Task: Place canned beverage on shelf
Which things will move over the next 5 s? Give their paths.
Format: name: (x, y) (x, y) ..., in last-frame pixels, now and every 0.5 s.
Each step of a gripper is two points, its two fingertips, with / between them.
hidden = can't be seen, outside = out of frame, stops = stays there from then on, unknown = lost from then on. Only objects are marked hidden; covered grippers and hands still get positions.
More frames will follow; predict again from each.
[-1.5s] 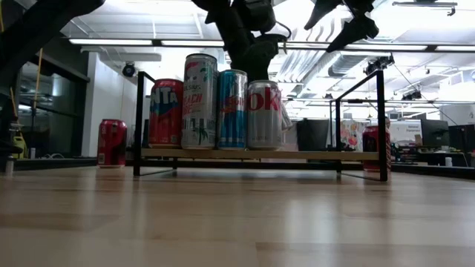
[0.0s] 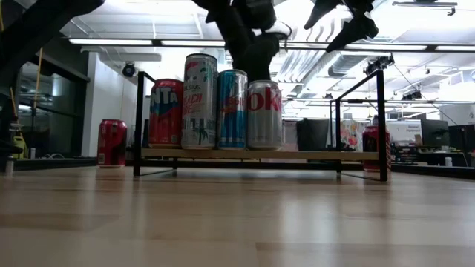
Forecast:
robot's left gripper: (259, 102)/(268, 97) (254, 46)/(261, 32) outside outside outside outside stops
robot's right gripper: (306, 31)/(326, 52) (301, 28)/(322, 48) (301, 27)/(321, 47) (281, 40)/(303, 61) (282, 73)/(302, 85) (284, 95)/(285, 95) (276, 73)/(276, 73) (256, 47)/(262, 57) (258, 52)/(266, 64) (252, 87)/(262, 94) (254, 95)/(264, 100)

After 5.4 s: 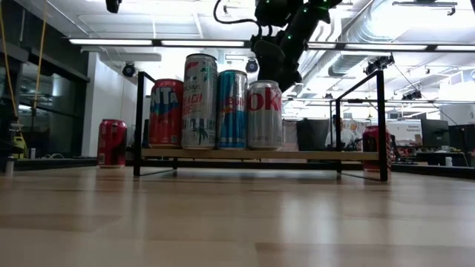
robot's right gripper: (256, 97)/(267, 103) (253, 101)/(264, 106) (255, 100)/(264, 104) (261, 94)/(264, 99) (264, 95)/(264, 99) (269, 98)/(262, 97) (269, 98)/(260, 97) (269, 98)/(260, 97) (268, 98)/(260, 98) (267, 97)/(257, 96) (265, 94)/(256, 92)

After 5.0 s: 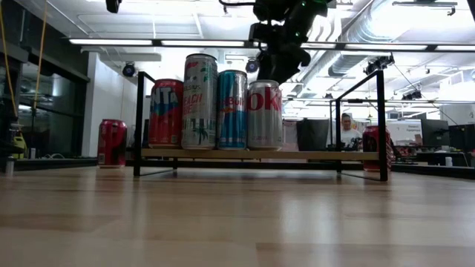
robot's left gripper: outside outside outside outside outside outside outside outside outside outside (152, 41)/(164, 22)
robot's right gripper: (265, 94)/(256, 92) (258, 59)/(259, 70) (260, 74)/(264, 81) (264, 102)/(265, 102) (262, 107)/(262, 107) (260, 105)/(260, 105) (259, 98)/(259, 98) (277, 44)/(277, 44) (283, 2)/(283, 2) outside outside

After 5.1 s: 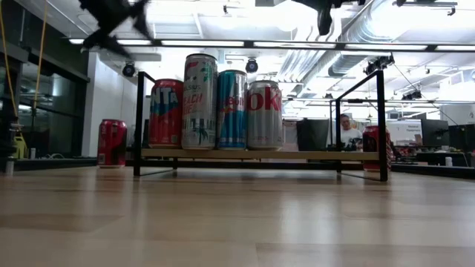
dark red soda can: (112, 143) (112, 143) (112, 143) (117, 143) (122, 133) (128, 116) (134, 99) (187, 51) (254, 21) (253, 15) (252, 9)
robot's left gripper: (139, 58)/(156, 45) (103, 107)/(126, 109) (99, 122)/(123, 124) (104, 131)/(127, 131) (107, 135)/(130, 135) (107, 138)/(130, 139) (115, 109)/(133, 106) (168, 23)/(180, 14) (244, 14)/(252, 3) (250, 8)/outside outside
robot's right gripper: outside (281, 1)/(281, 1) (281, 2)/(281, 2) (281, 4)/(281, 4) (282, 4)/(282, 4) (282, 4)/(282, 4) (282, 4)/(282, 4) outside outside outside outside/(264, 1)

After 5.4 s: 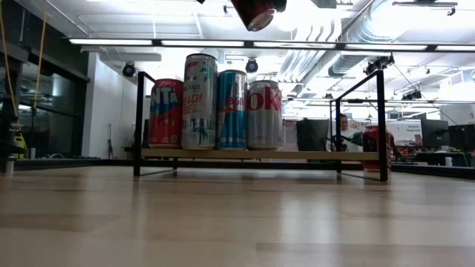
dark red soda can: (251, 4) (255, 5) (312, 13) (319, 29) (326, 85) (324, 104) (321, 79) (318, 55) (315, 30) (303, 28) (296, 25)
robot's left gripper: outside outside (213, 3)/outside outside outside outside outside outside outside (270, 11)/outside (276, 17)/(273, 5)
robot's right gripper: outside/(244, 15) outside/(249, 13) (305, 19)/(308, 32) (296, 27)/(315, 47) (304, 87)/(334, 93) (302, 111)/(331, 111) (298, 115)/(328, 113) (307, 80)/(334, 79) (299, 39)/(312, 47) (288, 36)/(299, 44) (281, 30)/(290, 40)

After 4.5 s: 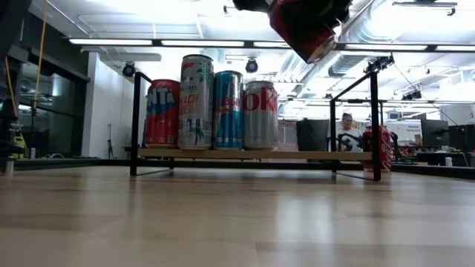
dark red soda can: (303, 28) (296, 25) (287, 19) (287, 20) (287, 21) (286, 22) (275, 29) (282, 44) (296, 78) (289, 103) (291, 102)
robot's left gripper: (270, 11)/outside (276, 17)/(273, 5) (278, 13)/outside (279, 13)/(275, 5) (277, 15)/(275, 8) (277, 16)/(275, 9) (274, 20)/(272, 14) (276, 21)/(278, 16) (286, 77)/(291, 73) (278, 93)/(284, 89) (281, 95)/(286, 91)
robot's right gripper: (288, 36)/(299, 44) (281, 30)/(290, 40) (274, 21)/(282, 32) (274, 22)/(281, 31) (274, 22)/(281, 31) (274, 24)/(281, 33) (286, 19)/(290, 31) outside (354, 2)/(368, 18) (340, 19)/(355, 36) (339, 17)/(355, 36)

